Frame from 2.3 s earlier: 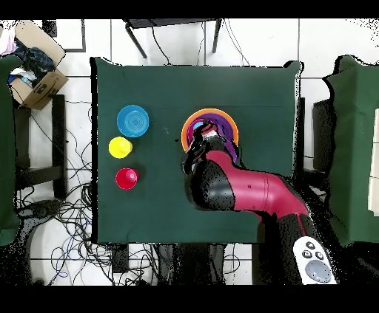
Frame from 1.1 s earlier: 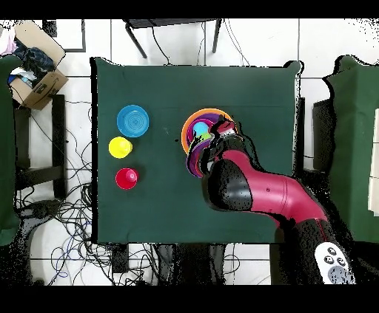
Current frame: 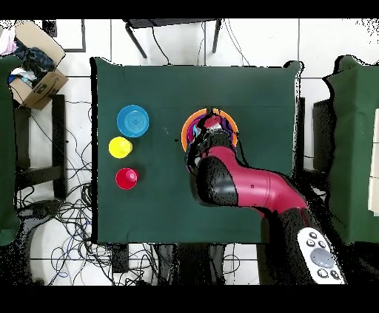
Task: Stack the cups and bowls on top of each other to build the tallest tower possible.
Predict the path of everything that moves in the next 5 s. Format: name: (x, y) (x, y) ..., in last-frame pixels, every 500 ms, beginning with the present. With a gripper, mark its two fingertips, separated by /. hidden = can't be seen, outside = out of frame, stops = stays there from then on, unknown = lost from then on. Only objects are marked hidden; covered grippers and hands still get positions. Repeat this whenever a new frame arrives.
gripper: (214, 109)/(219, 120) (205, 112)/(210, 122) (208, 109)/(212, 120) (219, 97)/(223, 109) (217, 106)/(220, 118) (201, 118)/(204, 129) (195, 121)/(198, 131) (195, 121)/(198, 132) (196, 126)/(199, 137) (197, 136)/(200, 147) (201, 142)/(204, 152)

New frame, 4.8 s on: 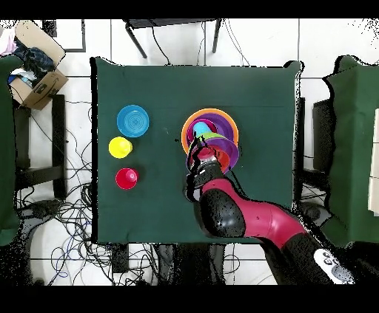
gripper: (201, 140)/(203, 150) (202, 142)/(204, 152) (199, 142)/(202, 152) (192, 147)/(195, 156) (193, 149)/(196, 158) (197, 148)/(199, 157) (200, 142)/(204, 152) (202, 134)/(206, 144) (204, 131)/(207, 140) stops

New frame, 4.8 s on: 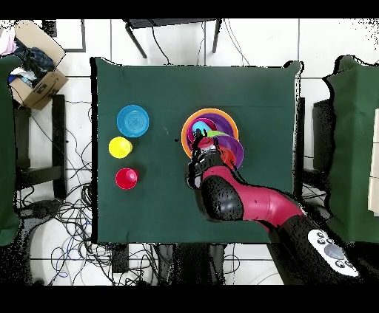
lime green bowl: (214, 148) (213, 148) (211, 147) (207, 145) (206, 146) (205, 146) (206, 145) (211, 141) (213, 143) (210, 144) (207, 145)
purple bowl: (219, 155) (218, 155) (214, 155) (209, 154) (207, 155) (206, 155) (207, 153) (215, 148) (218, 151) (215, 153) (210, 153)
small red bowl: (220, 161) (219, 161) (215, 160) (209, 158) (207, 159) (206, 159) (208, 157) (216, 152) (219, 155) (215, 157) (210, 158)
gripper: (201, 131)/(205, 141) (202, 130)/(205, 140) (205, 134)/(205, 134) (204, 134)/(204, 134) (202, 135)/(202, 135) (199, 136)/(199, 136) (203, 137)/(203, 137) (214, 135)/(214, 135) (214, 135)/(214, 135) (208, 132)/(208, 132) (206, 134)/(206, 134)

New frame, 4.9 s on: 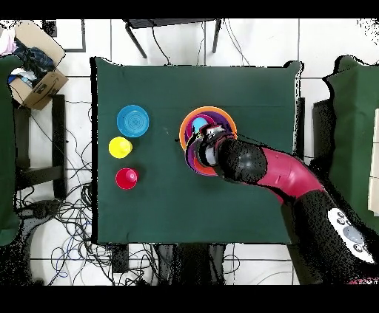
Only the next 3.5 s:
large orange bowl: (208, 135) (207, 134) (207, 134) (207, 134) (208, 134) (211, 131) (215, 128) (216, 127)
dark purple dish: (208, 135) (208, 134) (208, 134) (208, 134) (209, 134) (211, 131) (215, 129) (216, 128)
small magenta bowl: (201, 129) (200, 128) (202, 128) (206, 128) (212, 127) (217, 124) (220, 121) (220, 119)
light blue cup: (202, 128) (201, 128) (202, 127) (205, 126) (210, 125) (217, 124) (221, 120) (222, 118)
lime green bowl: (208, 145) (205, 143) (200, 144) (195, 142) (198, 142) (208, 140) (225, 137) (233, 133)
purple bowl: (211, 154) (207, 151) (200, 151) (192, 149) (194, 148) (205, 148) (228, 146) (238, 143)
small red bowl: (210, 159) (207, 155) (198, 157) (189, 154) (190, 152) (200, 151) (224, 150) (235, 147)
gripper: (206, 134)/(206, 134) (205, 128)/(205, 128) (189, 126)/(189, 126) (181, 123)/(181, 123) (190, 122)/(190, 122) (212, 122)/(212, 122) (237, 121)/(237, 121) (245, 116)/(245, 116)

